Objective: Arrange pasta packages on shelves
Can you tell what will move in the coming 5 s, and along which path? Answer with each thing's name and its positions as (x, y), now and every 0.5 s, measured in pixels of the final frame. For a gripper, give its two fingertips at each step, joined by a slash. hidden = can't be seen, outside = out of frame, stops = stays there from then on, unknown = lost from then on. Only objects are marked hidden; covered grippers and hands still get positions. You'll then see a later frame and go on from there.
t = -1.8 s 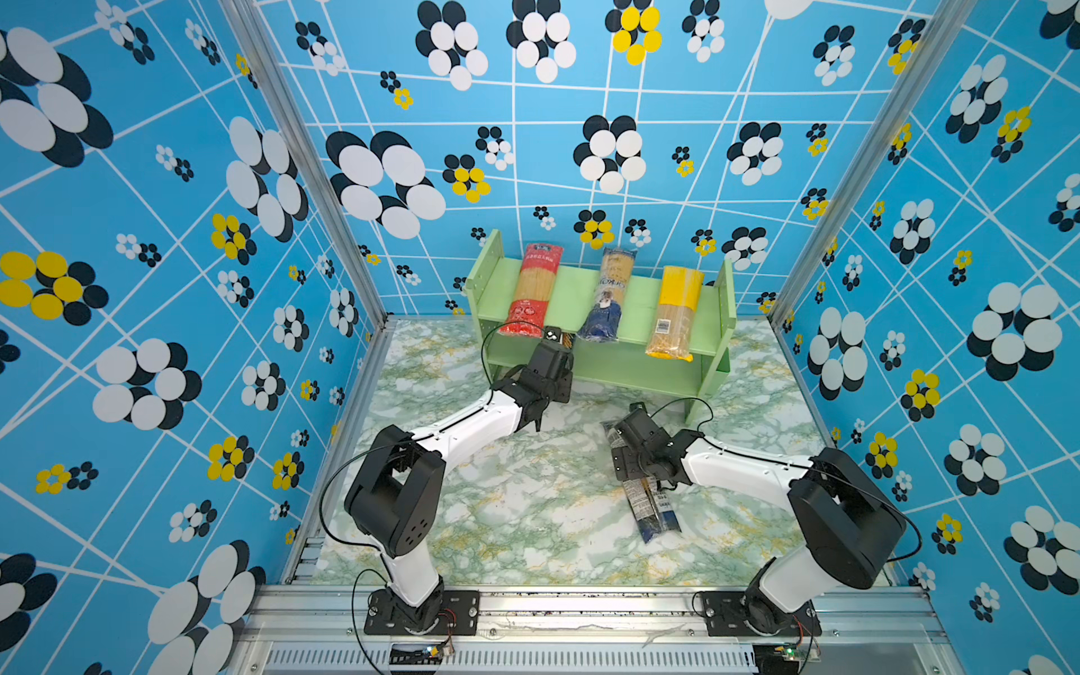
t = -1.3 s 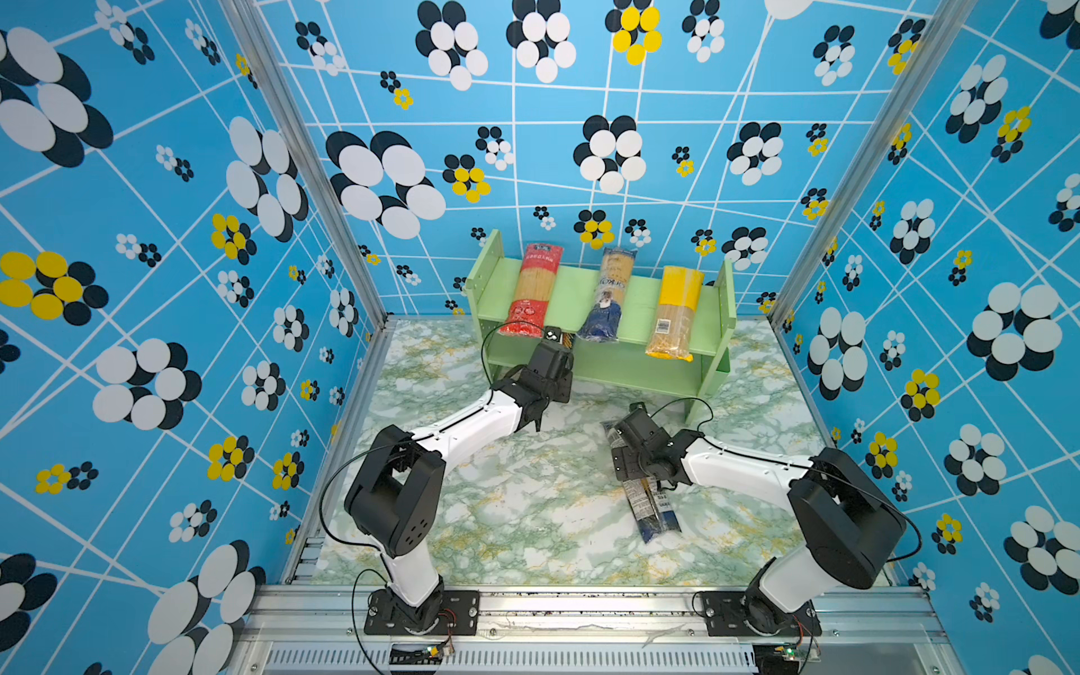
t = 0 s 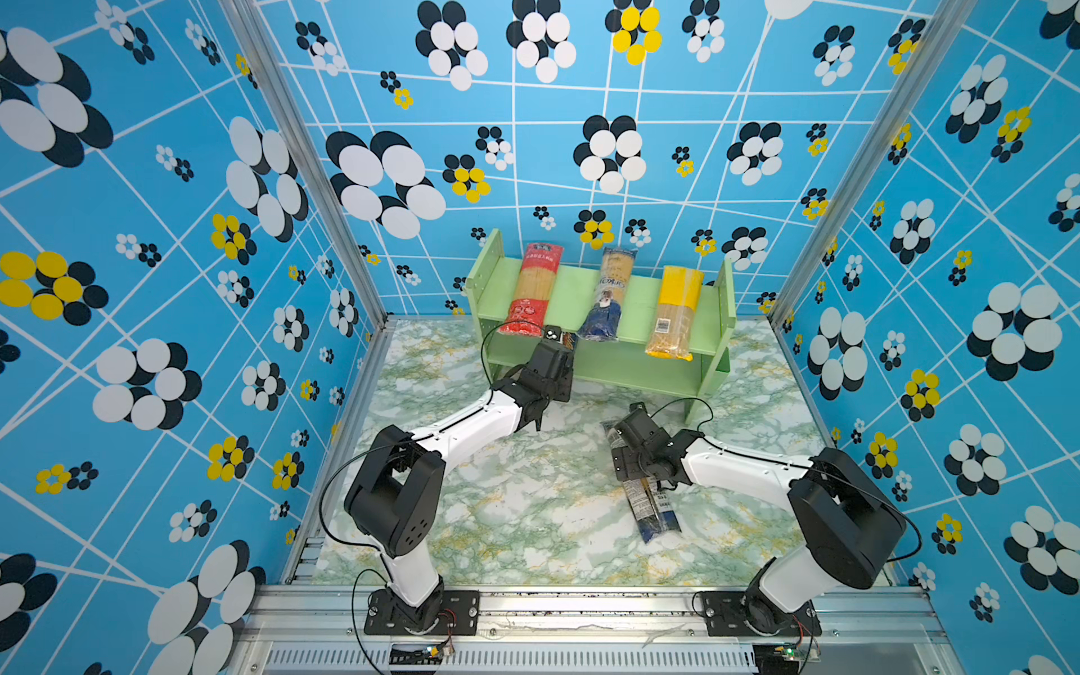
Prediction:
clear and navy spaghetti package: (641, 479) (641, 479) (641, 479) (641, 479) (641, 479) (630, 476) (601, 469) (587, 465) stops
robot's left gripper: (545, 368)/(566, 371) (544, 367)/(569, 371) (543, 360)/(572, 365) (538, 366)/(570, 371) (533, 380)/(569, 387) (528, 422)/(565, 431) (530, 465)/(567, 476) (528, 482)/(566, 494) (531, 487)/(569, 503) (537, 489)/(575, 508) (547, 487)/(583, 507)
robot's right gripper: (621, 461)/(661, 454) (623, 462)/(663, 454) (618, 476)/(657, 465) (627, 490)/(666, 481) (630, 502)/(670, 495) (613, 493)/(650, 490) (581, 482)/(613, 483) (565, 475)/(595, 477) (597, 492)/(633, 490) (611, 493)/(649, 491) (615, 492)/(652, 490)

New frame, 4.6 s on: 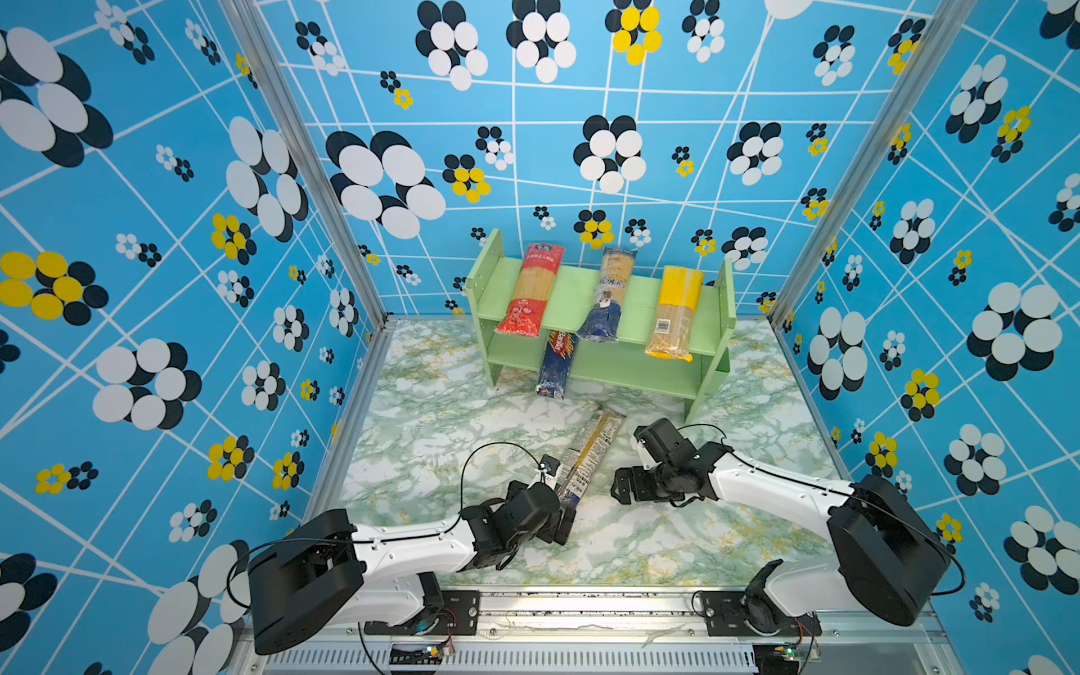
robot's left gripper: (538, 489)/(576, 508) (548, 487)/(584, 507) (548, 487)/(581, 505) (550, 482)/(584, 500) (554, 481)/(582, 495) (564, 481)/(581, 489) (567, 480)/(583, 488) (566, 480)/(582, 488) (563, 476)/(578, 484) stops
robot's right gripper: (612, 493)/(650, 491) (616, 492)/(653, 490) (618, 491)/(655, 489) (622, 490)/(659, 488) (628, 489)/(666, 488) (633, 489)/(671, 488) (636, 489)/(675, 489) (639, 487)/(677, 488) stops

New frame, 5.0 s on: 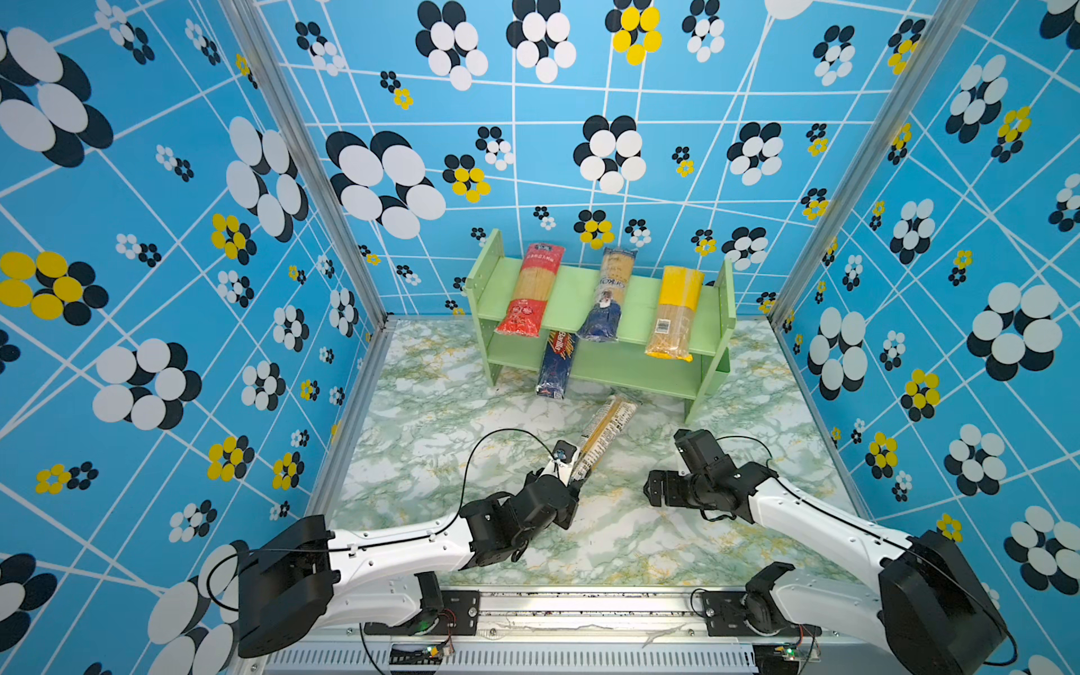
clear and navy spaghetti package: (596, 445) (606, 425) (613, 395) (619, 375) (623, 362) (628, 353) (626, 347) stops
robot's left gripper: (568, 471)/(583, 480) (576, 454)/(592, 463) (584, 428)/(600, 436) (592, 411)/(608, 416) (602, 398)/(619, 403) (609, 388)/(626, 392) (608, 379)/(624, 383) stops

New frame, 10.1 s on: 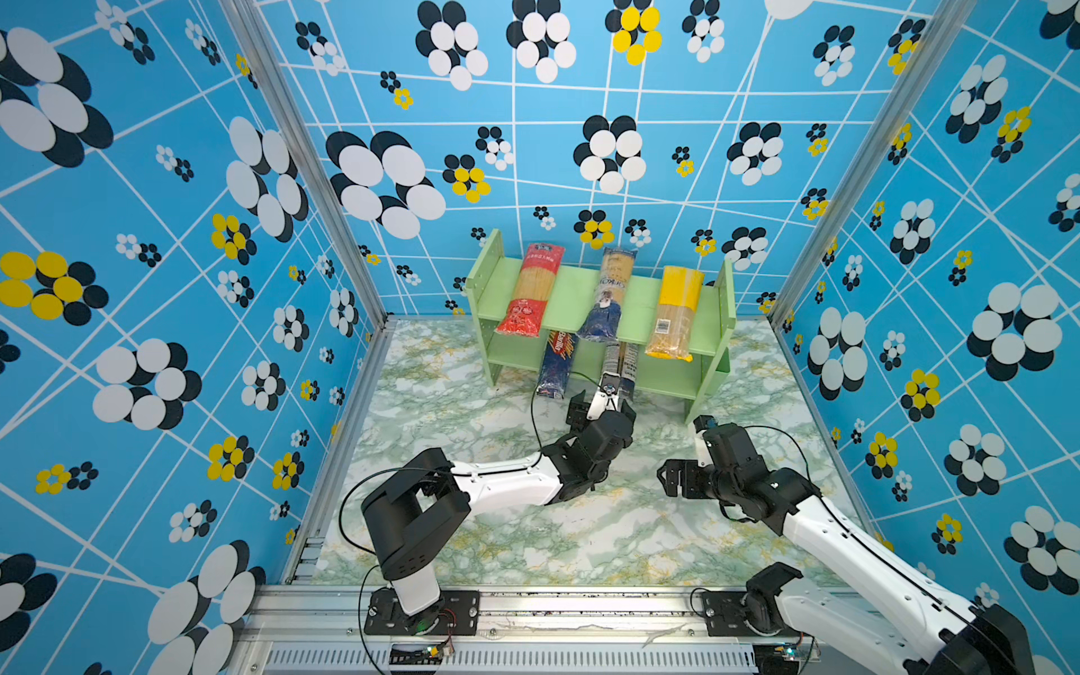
robot's left gripper: (586, 392)/(622, 401) (534, 392)/(576, 404) (498, 382)/(540, 392) (483, 387)/(522, 396) (455, 387)/(497, 393) (437, 402)/(479, 404) (432, 404)/(474, 405) stops
robot's right gripper: (659, 474)/(699, 474) (683, 440)/(730, 437) (700, 414)/(748, 414) (701, 415)/(744, 417) (701, 404)/(742, 406) stops

